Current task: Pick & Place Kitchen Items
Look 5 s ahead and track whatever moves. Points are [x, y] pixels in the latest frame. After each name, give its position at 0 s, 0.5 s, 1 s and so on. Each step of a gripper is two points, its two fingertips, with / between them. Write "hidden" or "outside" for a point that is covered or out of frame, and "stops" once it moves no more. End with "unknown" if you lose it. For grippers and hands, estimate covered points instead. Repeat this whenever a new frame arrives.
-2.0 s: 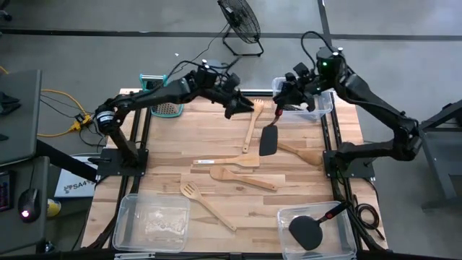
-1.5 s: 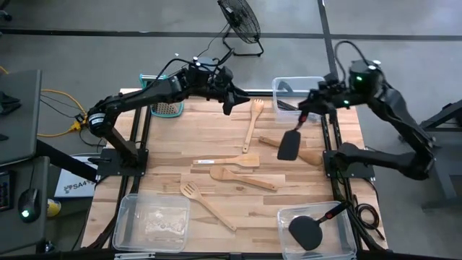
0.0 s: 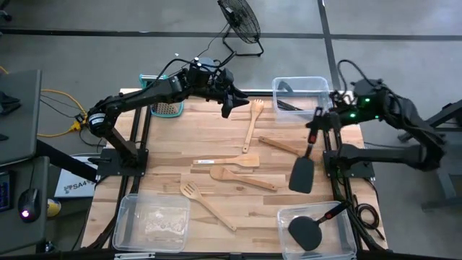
black spatula with red-trimmed handle: [305, 162] [300, 182] [303, 206] [309, 221] [309, 227] stops
robot's left gripper: [248, 96]/[249, 102] [248, 97]/[249, 102] [248, 97]/[249, 102] [248, 97]/[249, 102] [248, 97]/[249, 102] [248, 97]/[249, 102] [247, 97]/[248, 102] [240, 98]/[242, 103] [238, 100]/[239, 105] [232, 106]/[234, 110] [228, 111]/[230, 115]
robot's right gripper: [305, 126]/[306, 126] [293, 149]/[294, 149] [295, 173]/[296, 173] [298, 190]/[300, 189] [297, 197]/[300, 196] [296, 193]/[305, 188] [309, 171]/[318, 168] [309, 147]/[317, 142] [315, 138]/[322, 130] [303, 133]/[307, 123] [292, 129]/[296, 120]

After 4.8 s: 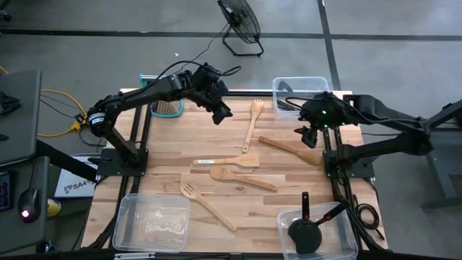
robot's left gripper: [230, 110]/[232, 114] [230, 108]/[233, 112] [242, 108]/[249, 113] [243, 117]/[252, 122] [248, 124]/[255, 132] [255, 134]/[256, 135] [258, 120]/[258, 120] [260, 119]/[260, 119] [257, 117]/[257, 117] [254, 120]/[254, 120] [253, 135]/[253, 135]
robot's right gripper: [295, 131]/[299, 121] [290, 124]/[295, 116] [299, 114]/[306, 108] [301, 112]/[309, 106] [301, 112]/[309, 105] [301, 112]/[309, 105] [300, 110]/[308, 104] stops

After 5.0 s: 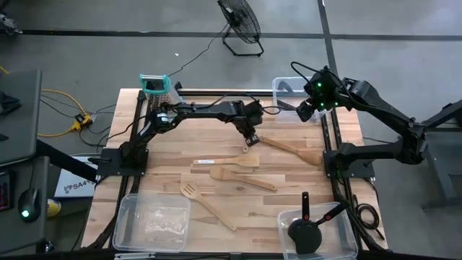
wooden fork: [253, 123] [248, 122] [244, 121] [241, 121] [241, 121] [241, 121] [242, 121] [244, 122] [243, 122] [241, 113] [245, 89]
robot's left gripper: [253, 135]/[253, 135] [240, 141]/[240, 141] [231, 140]/[231, 140] [230, 127]/[235, 133] [223, 133]/[231, 140] [220, 139]/[225, 144] [221, 141]/[223, 144] [224, 139]/[226, 142] [222, 139]/[224, 142] [220, 130]/[222, 133] [225, 110]/[227, 112]
robot's right gripper: [298, 108]/[306, 102] [298, 108]/[306, 102] [298, 108]/[306, 102] [298, 108]/[306, 102] [298, 108]/[306, 102] [298, 108]/[306, 102] [298, 108]/[306, 102] [298, 108]/[306, 102] [298, 109]/[306, 102] [298, 109]/[306, 102] [292, 115]/[297, 108]

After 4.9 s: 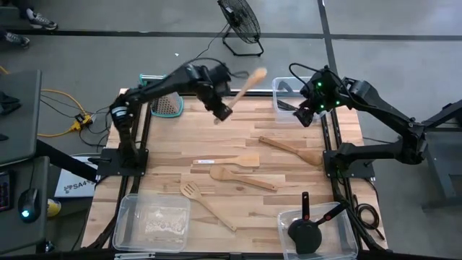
wooden fork: [243, 92] [253, 77] [263, 61] [265, 64] [266, 67] [262, 72] [246, 90] [219, 123] [198, 154] [182, 181] [175, 199]
robot's left gripper: [222, 114]/[224, 117] [243, 102]/[243, 105] [248, 100]/[246, 102] [250, 106]/[247, 109] [249, 107]/[246, 109] [247, 110]/[244, 112] [221, 118]/[220, 120] [183, 149]/[182, 152] [155, 166]/[154, 170] [137, 196]/[137, 201] [141, 209]/[140, 214]
robot's right gripper: [294, 114]/[299, 107] [281, 111]/[283, 103] [275, 95]/[273, 84] [268, 90]/[262, 79] [257, 96]/[249, 86] [258, 97]/[250, 88] [271, 98]/[263, 92] [273, 104]/[270, 98] [276, 115]/[275, 108] [278, 132]/[276, 124] [278, 144]/[276, 135]

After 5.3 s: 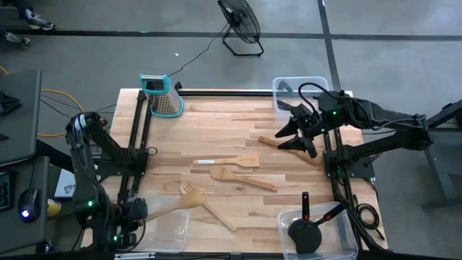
wooden fork: [173, 206] [171, 208] [166, 219] stops
robot's left gripper: [141, 220]/[141, 225] [139, 225]/[140, 230] [138, 221]/[140, 232] [140, 217]/[144, 227] [162, 191]/[165, 199] [183, 156]/[185, 165] [194, 146]/[194, 156] [199, 152]/[198, 164] [198, 153]/[197, 164] stops
robot's right gripper: [278, 147]/[276, 137] [278, 147]/[276, 138] [279, 148]/[276, 139] [280, 150]/[277, 140] [280, 150]/[278, 140] [278, 144]/[277, 134] [276, 135]/[277, 126] [277, 126]/[280, 118] [279, 128]/[282, 119] stops

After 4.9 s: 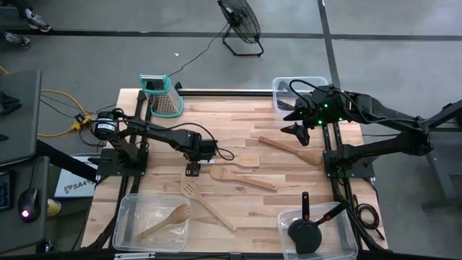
flat wooden spatula with white label: [231, 161] [231, 161] [231, 161] [231, 162] [234, 160] [240, 152] [254, 136] [269, 106] [281, 94] [289, 98] [293, 103]
robot's left gripper: [198, 156]/[197, 167] [197, 161]/[197, 167] [197, 163]/[196, 166] [196, 164]/[196, 168] [197, 164]/[197, 167] [203, 157]/[203, 160] [216, 143]/[217, 147] [230, 122]/[231, 125] [244, 114]/[246, 118] [252, 118]/[253, 122] [254, 125]/[254, 129]
robot's right gripper: [281, 130]/[283, 121] [281, 130]/[283, 121] [281, 130]/[283, 121] [281, 131]/[283, 122] [284, 133]/[286, 123] [293, 127]/[295, 116] [298, 126]/[300, 116] [304, 126]/[306, 116] [291, 120]/[292, 109] [280, 112]/[281, 99] [284, 114]/[282, 101]

